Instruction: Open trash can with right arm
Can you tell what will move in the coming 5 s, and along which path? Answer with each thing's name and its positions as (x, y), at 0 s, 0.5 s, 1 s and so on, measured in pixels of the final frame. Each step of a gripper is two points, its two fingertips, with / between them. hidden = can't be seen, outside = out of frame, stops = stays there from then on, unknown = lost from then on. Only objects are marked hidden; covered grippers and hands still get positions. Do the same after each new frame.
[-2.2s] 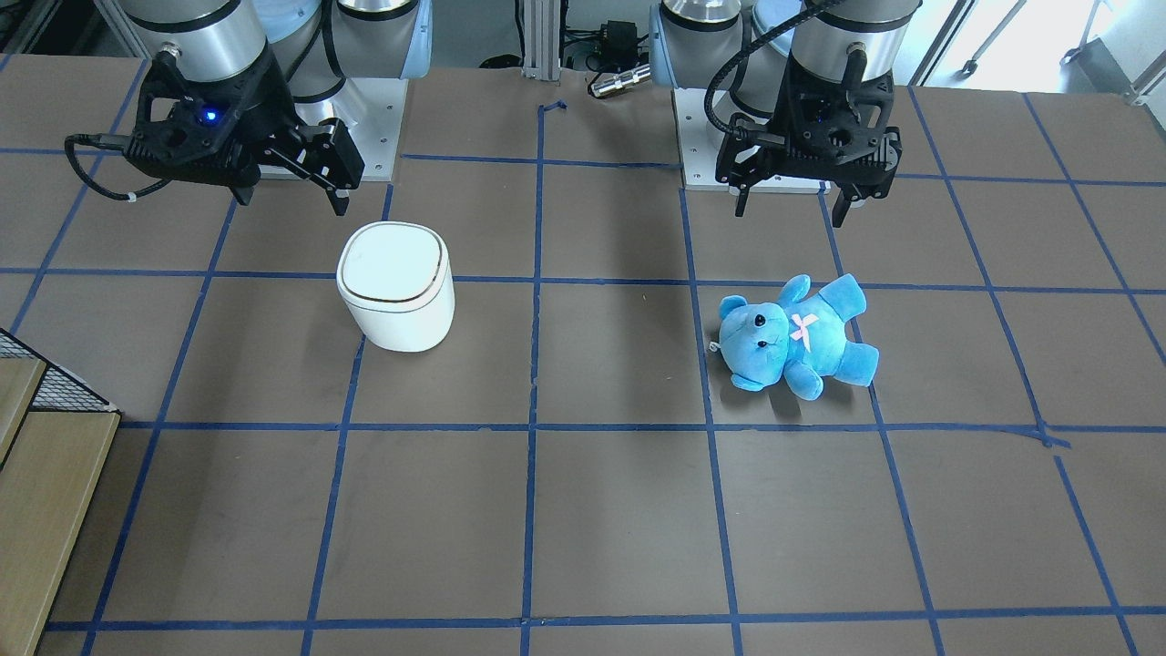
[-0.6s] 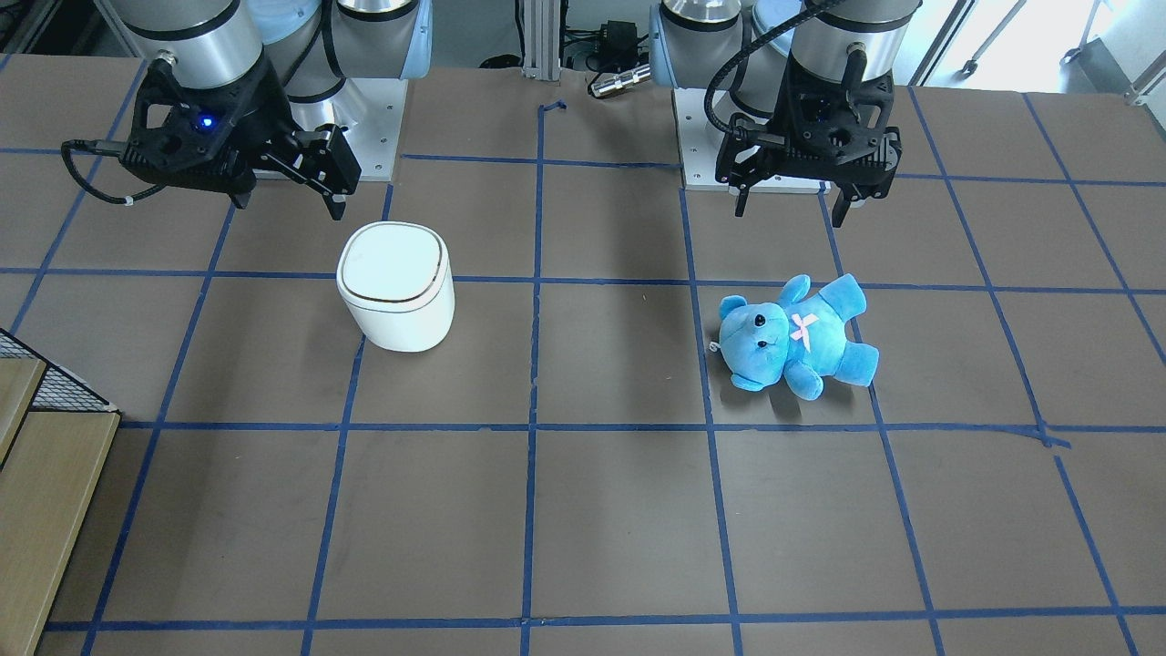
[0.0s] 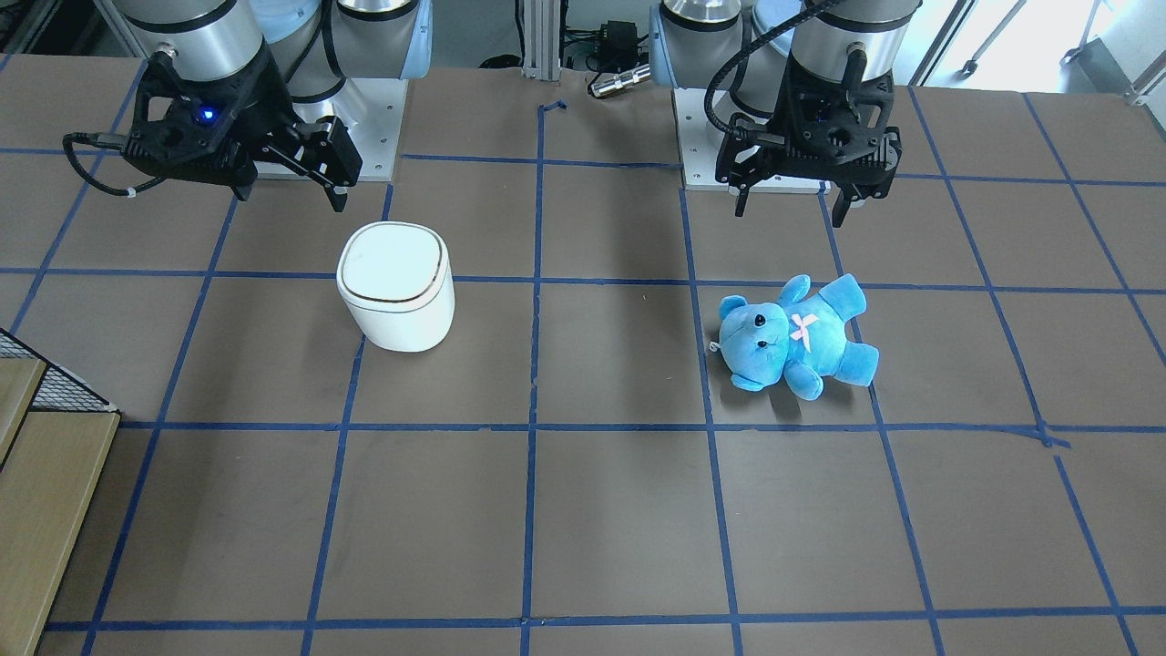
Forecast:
left gripper: (242, 199)/(339, 210) (243, 191)/(340, 202) (245, 184)/(340, 195) (256, 189)/(335, 199) (268, 194)/(330, 202) (288, 205)/(327, 211) (314, 219)/(325, 223) (329, 234)/(337, 237) (342, 247)/(349, 250) (349, 250)/(356, 252) (353, 253)/(360, 255)

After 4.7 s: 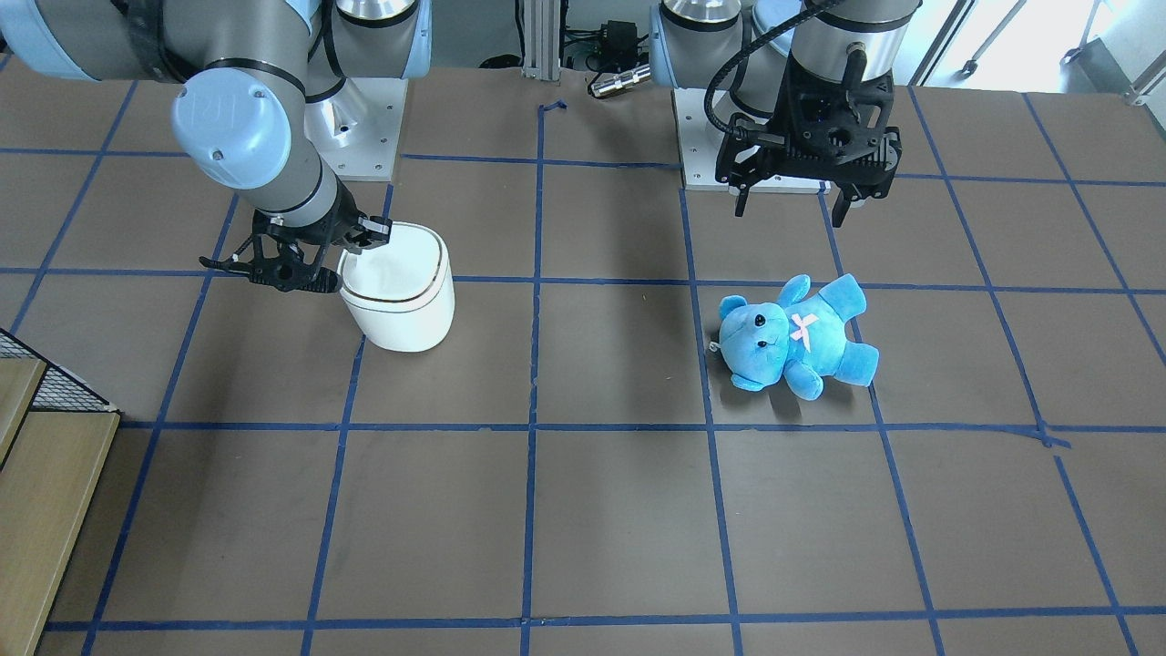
white trash can lid: (390, 261) (390, 261) (390, 261) (390, 261) (390, 261) (393, 257) (405, 242) stops
left gripper: (352, 251)/(359, 253) (354, 254)/(361, 256) (356, 256)/(363, 258) (357, 257)/(364, 260) (350, 258)/(359, 263) (324, 249)/(352, 256) (248, 211)/(339, 223) (233, 183)/(333, 196) stops

